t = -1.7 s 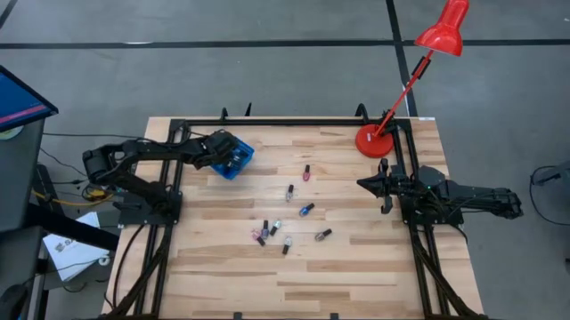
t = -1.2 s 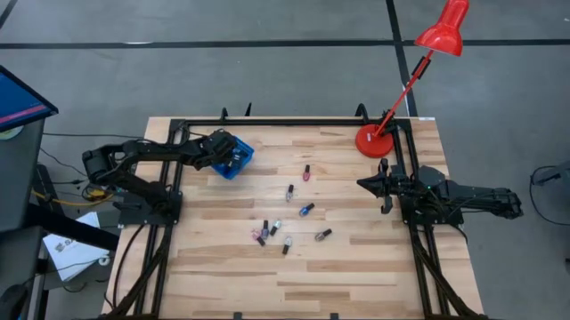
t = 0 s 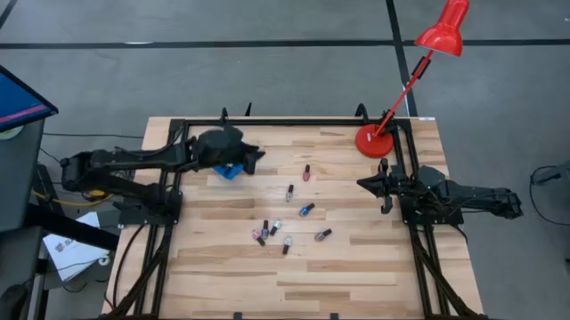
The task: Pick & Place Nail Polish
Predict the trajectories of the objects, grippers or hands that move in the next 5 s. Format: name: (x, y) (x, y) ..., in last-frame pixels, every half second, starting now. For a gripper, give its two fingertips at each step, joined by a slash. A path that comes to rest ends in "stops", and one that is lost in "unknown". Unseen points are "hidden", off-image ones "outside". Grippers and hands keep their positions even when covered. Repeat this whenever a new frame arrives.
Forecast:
pink nail polish bottle: (258, 238) hidden hidden hidden hidden (255, 228) hidden (245, 235) (246, 234) (246, 222) (243, 171)
robot's left gripper: (260, 149)/(266, 154) (269, 213)/(267, 226) (267, 240)/(260, 253) (264, 242)/(258, 253) (262, 240)/(259, 249) (250, 221)/(253, 229) (241, 228)/(245, 235) (241, 235)/(244, 243) (240, 236)/(242, 238) (246, 224)/(247, 226) (246, 166)/(248, 167)

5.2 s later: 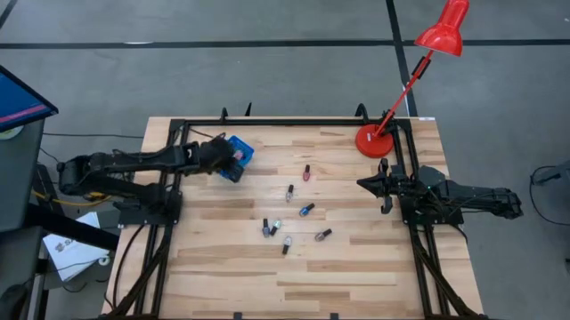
robot's left gripper: (234, 159)/(236, 160) (228, 163)/(230, 164) (229, 171)/(231, 173) (229, 170)/(233, 173) (247, 158)/(253, 165) (275, 199)/(273, 210) (274, 221)/(268, 231) (269, 224)/(262, 234) (270, 221)/(263, 230) stops

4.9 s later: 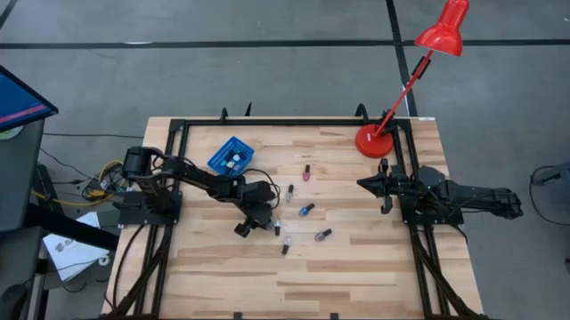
purple nail polish bottle: (268, 225) (263, 199) (257, 174) (244, 161) (229, 158) (227, 159) hidden hidden hidden hidden (231, 164)
robot's left gripper: (269, 224)/(265, 230) (267, 226)/(266, 228) (269, 189)/(269, 192) (236, 150)/(238, 152) (225, 164)/(227, 165) (224, 163)/(227, 165) (223, 163)/(227, 166) (257, 147)/(264, 152) (265, 166)/(273, 172) (250, 148)/(256, 155) (239, 140)/(243, 148)
robot's right gripper: (357, 182)/(357, 182) (357, 182)/(357, 182) (357, 182)/(357, 182) (357, 182)/(357, 182) (357, 182)/(357, 182) (357, 182)/(357, 182) (357, 182)/(357, 182) (357, 182)/(357, 182) (357, 182)/(357, 182) (365, 171)/(365, 171) (394, 132)/(394, 132)

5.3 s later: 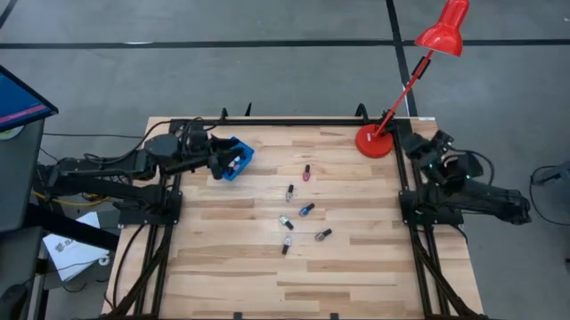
robot's right gripper: (397, 125)/(397, 125) (343, 134)/(352, 131) (310, 159)/(320, 155) (304, 169)/(314, 165) (304, 170)/(313, 168) (306, 167)/(311, 164) (315, 173)/(314, 162) (310, 176)/(307, 165) (311, 175)/(308, 165) (313, 178)/(311, 168) (314, 175)/(313, 172)

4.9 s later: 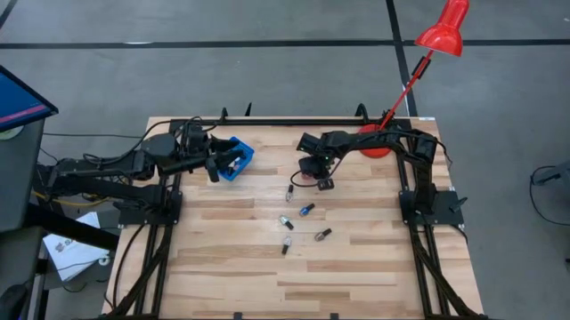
red nail polish bottle: (309, 174) (300, 160) (292, 134) (286, 139) (284, 143) (284, 145) (284, 145) (284, 146) (280, 145) (264, 137) (234, 158)
robot's left gripper: (239, 142)/(243, 150) (239, 142)/(243, 150) (247, 138)/(250, 148) (270, 129)/(272, 143) (276, 131)/(278, 147) (285, 131)/(286, 147) (286, 138)/(286, 149) (286, 141)/(286, 148) (285, 141)/(285, 147) (264, 131)/(266, 137) (240, 146)/(244, 149)
robot's right gripper: (314, 175)/(313, 172) (307, 166)/(307, 164) (293, 134)/(293, 132) (287, 146)/(287, 143) (286, 148)/(286, 145) (285, 152)/(285, 149) (285, 152)/(285, 149) (285, 155)/(285, 152) (285, 157)/(284, 150) (310, 142)/(312, 127) (314, 142)/(316, 131)

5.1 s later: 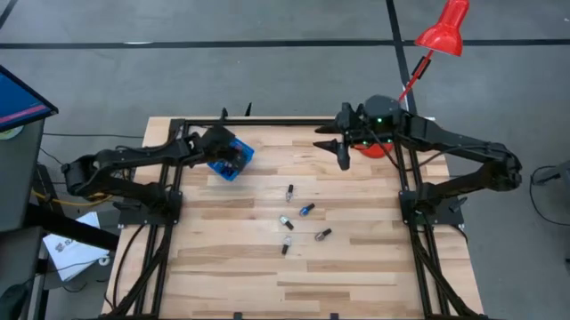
blue nail polish bottle: (306, 210) (306, 210) (306, 210) (306, 210) (306, 210) (306, 210) (305, 210) (300, 189) (295, 168) (294, 144) (293, 135)
robot's left gripper: (237, 149)/(241, 151) (229, 164)/(233, 167) (232, 163)/(239, 168) (248, 151)/(258, 159) (248, 144)/(256, 152) (245, 140)/(252, 149) (245, 140)/(252, 148) (245, 140)/(252, 148) (246, 137)/(254, 145) (256, 115)/(260, 131) (276, 124)/(279, 141)
robot's right gripper: (313, 143)/(315, 132) (314, 145)/(316, 134) (315, 146)/(317, 134) (318, 147)/(322, 137) (316, 195)/(315, 183) (315, 212)/(311, 203) (309, 209)/(307, 203) (308, 206)/(307, 205) (300, 171)/(300, 168) (299, 138)/(299, 136) (295, 143)/(295, 141)

